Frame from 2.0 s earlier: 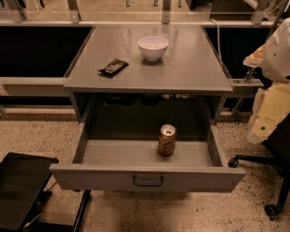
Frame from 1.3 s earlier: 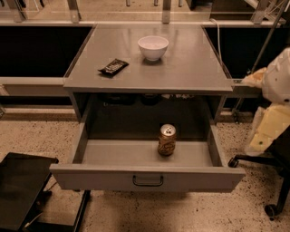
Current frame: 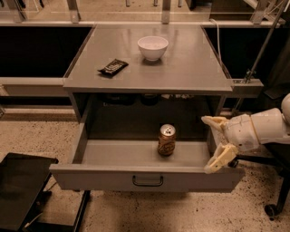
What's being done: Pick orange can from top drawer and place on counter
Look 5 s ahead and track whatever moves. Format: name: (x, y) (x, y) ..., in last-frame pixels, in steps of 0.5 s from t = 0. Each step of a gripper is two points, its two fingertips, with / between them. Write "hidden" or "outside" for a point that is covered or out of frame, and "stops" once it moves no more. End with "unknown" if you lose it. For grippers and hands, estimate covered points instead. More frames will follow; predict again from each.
robot gripper: (202, 119)/(206, 171) (200, 118)/(201, 169) (195, 121)/(190, 169) (195, 121)/(179, 164) (194, 123)/(175, 165) (189, 127)/(169, 169) (185, 128)/(164, 170) (175, 119)/(154, 161) (172, 115)/(150, 158) (169, 114)/(146, 157) (168, 114)/(145, 158)

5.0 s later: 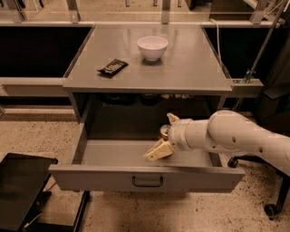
orange soda can: (166, 140) (167, 140) (167, 140) (167, 140) (167, 140) (166, 141) (165, 141) (164, 139) (158, 132) (147, 115) (135, 97)
robot gripper: (168, 114)/(145, 158) (170, 114)/(144, 155) (172, 115)/(145, 154) (175, 115)/(147, 153) (178, 116)/(149, 152) (176, 118)/(151, 151) (168, 124)/(154, 143) (164, 123)/(152, 141) (158, 115)/(145, 134) (146, 96)/(133, 118) (135, 77)/(120, 102)

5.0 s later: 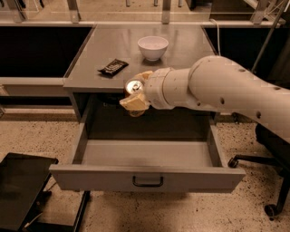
orange soda can: (135, 97) (139, 88) (145, 70) (152, 60) (165, 49) (178, 40) (185, 32) (185, 50) (185, 56) stops
robot gripper: (135, 77)/(120, 102) (139, 67)/(124, 91) (145, 53)/(131, 73) (152, 43)/(137, 63) (164, 33)/(150, 51) (177, 23)/(163, 40) (184, 16)/(171, 31) (185, 34)/(172, 48) (185, 40)/(172, 54) stops

